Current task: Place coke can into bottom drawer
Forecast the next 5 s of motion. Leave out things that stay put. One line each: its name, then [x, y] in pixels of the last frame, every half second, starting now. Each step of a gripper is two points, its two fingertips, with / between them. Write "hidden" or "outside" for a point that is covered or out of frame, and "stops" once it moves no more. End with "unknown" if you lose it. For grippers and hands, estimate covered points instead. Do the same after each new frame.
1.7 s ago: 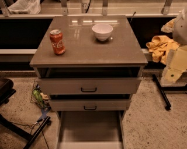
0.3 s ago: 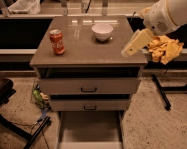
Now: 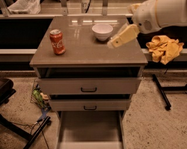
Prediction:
red coke can: [58, 42] [58, 42] [58, 42] [57, 42] [57, 42] [56, 42] [55, 42] [54, 43] [53, 41] [54, 37] [62, 41]
robot gripper: [109, 45]/[129, 8] [97, 40]/[119, 5] [84, 37]/[107, 6] [70, 38]/[93, 12] [57, 43]/[78, 21] [49, 44]/[66, 27] [41, 46]/[53, 33] [42, 42]/[51, 34] [43, 40]/[51, 32] [44, 35]/[52, 28] [51, 39]/[60, 30]

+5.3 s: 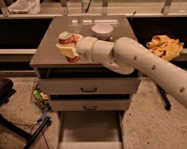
red coke can: [70, 47] [82, 64] [95, 81] [103, 93] [104, 96] [105, 102] [105, 116] [101, 122] [94, 125] [86, 126] [80, 129]
robot gripper: [57, 46]/[67, 36] [71, 64]/[78, 53] [85, 82]/[90, 71] [94, 95]/[98, 83] [96, 98]/[98, 86] [97, 105]/[99, 93] [98, 122]/[99, 110] [94, 128]/[95, 117] [88, 130]/[89, 119] [80, 131]/[82, 120] [75, 133]/[76, 124]

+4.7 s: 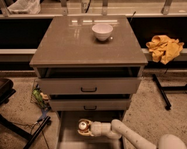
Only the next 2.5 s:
red coke can: [84, 127] [78, 130] [78, 132] [79, 134] stops
robot gripper: [78, 131]/[79, 121] [73, 134]/[74, 125] [73, 136]/[74, 127] [74, 138]/[76, 129] [75, 139]/[76, 130] [75, 139]/[77, 130]

